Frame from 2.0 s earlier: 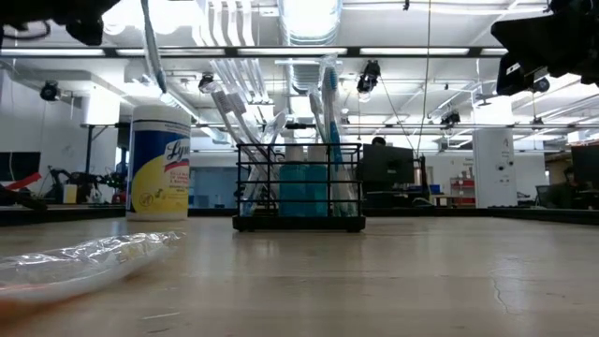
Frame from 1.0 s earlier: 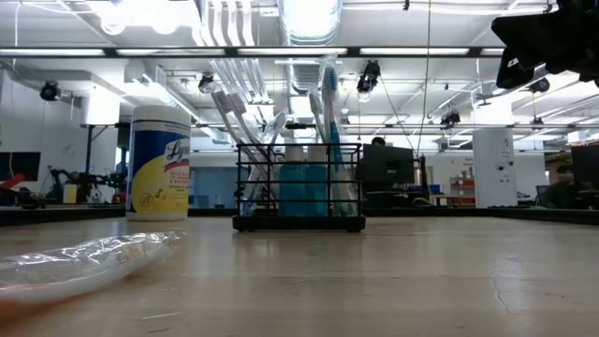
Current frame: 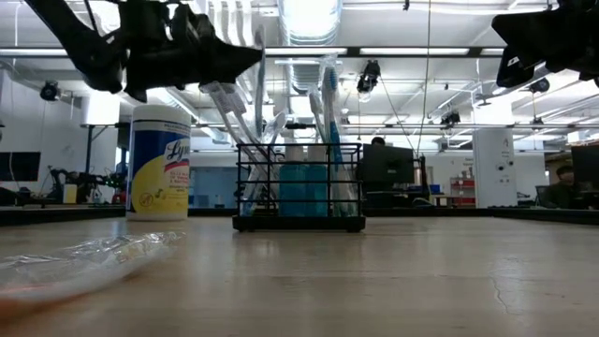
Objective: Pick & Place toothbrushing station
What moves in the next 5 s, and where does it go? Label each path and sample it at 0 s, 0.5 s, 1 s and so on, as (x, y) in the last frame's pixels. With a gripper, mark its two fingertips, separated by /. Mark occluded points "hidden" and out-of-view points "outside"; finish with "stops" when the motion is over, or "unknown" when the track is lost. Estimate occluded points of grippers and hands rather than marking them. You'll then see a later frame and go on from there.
gray-blue toothbrush: (259, 82) (259, 104) (259, 125) (263, 148) stops
robot's left gripper: (253, 48)/(253, 48) (257, 52)/(257, 52) (259, 91)/(259, 91) (265, 120)/(265, 120) (265, 122)/(260, 118) (251, 69)/(242, 57) outside outside (175, 32)/(175, 31) (162, 10)/(161, 9) (140, 25)/(139, 25)
robot's right gripper: (495, 21)/(495, 21) (495, 21)/(495, 21) (495, 21)/(495, 21) (495, 21)/(495, 21) (495, 21)/(495, 21) (495, 21)/(495, 21) (495, 21)/(495, 21) (494, 18)/(494, 18) (427, 14)/(427, 14) outside outside

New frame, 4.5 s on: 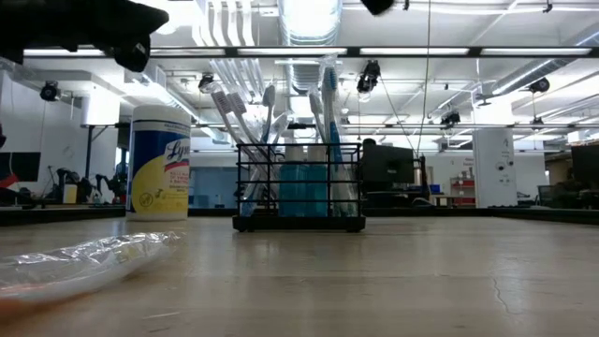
orange toothbrush in clear wrapper: (67, 271) (67, 271) (67, 271) (67, 271) (71, 272) (88, 278) (168, 275) (263, 267) (256, 264) (258, 265) hidden
robot's left gripper: (162, 10)/(161, 9) (140, 25)/(139, 25) stops
robot's right gripper: outside outside outside/(48, 113) (14, 152)/(111, 200) (70, 257)/(154, 284) (113, 289)/(184, 304) (237, 278)/(265, 277) (224, 224)/(243, 226) (197, 180)/(248, 196) (211, 276)/(267, 277) (258, 290)/(262, 289)

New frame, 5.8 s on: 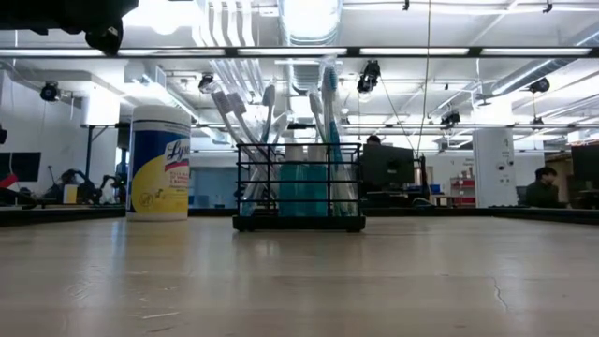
orange toothbrush in clear wrapper: hidden hidden (382, 18) (358, 51) (345, 70) (338, 96) (338, 129) (340, 143) (343, 143) (346, 143) (349, 144)
robot's left gripper: (141, 12)/(140, 11) (141, 6)/(140, 6) (146, 22)/(146, 21) (165, 58)/(165, 57) (168, 56)/(168, 56) (168, 56)/(168, 56) (168, 59)/(168, 59) (168, 63)/(168, 63) stops
robot's right gripper: outside outside outside (360, 43)/(360, 44) (341, 62)/(341, 62) (331, 88)/(331, 88) (328, 125)/(328, 126) (328, 141)/(328, 142) (327, 126)/(328, 132) (330, 108)/(331, 119) (339, 101)/(340, 108)

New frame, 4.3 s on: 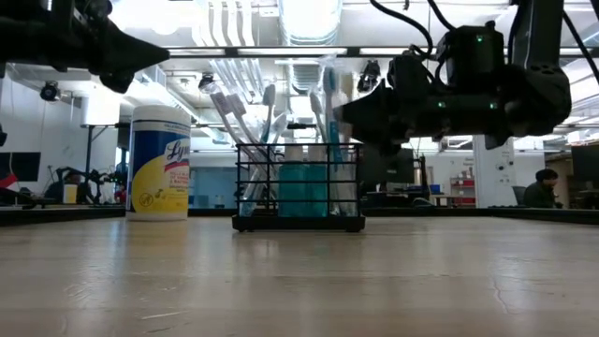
robot's left gripper: (168, 62)/(168, 62) (168, 63)/(168, 63) (168, 65)/(168, 64) (167, 64)/(167, 64) (168, 54)/(167, 53) outside outside (208, 27)/(208, 27) (188, 37)/(188, 37) (166, 53)/(166, 53) (161, 80)/(161, 80)
robot's right gripper: (328, 116)/(329, 126) (336, 91)/(337, 103) (335, 115)/(335, 119) (339, 84)/(338, 97) (364, 49)/(359, 69) outside outside (415, 11)/(415, 11) (428, 47)/(428, 47) (439, 64)/(439, 64) (439, 80)/(439, 80)

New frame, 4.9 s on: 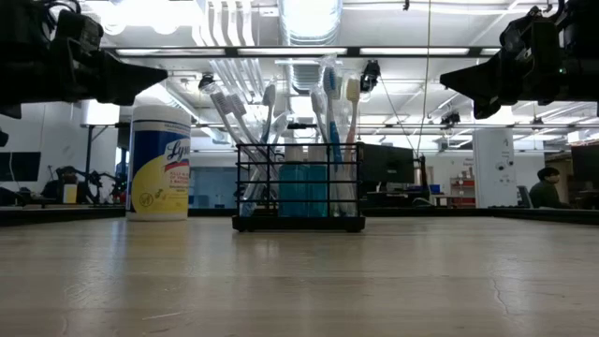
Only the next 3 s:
robot's left gripper: (163, 80)/(163, 80) (151, 84)/(151, 84) stops
robot's right gripper: (439, 78)/(439, 78) (443, 78)/(443, 78) (444, 85)/(444, 85) (452, 60)/(452, 60) (462, 77)/(462, 77) (462, 74)/(462, 75) (463, 69)/(463, 69)

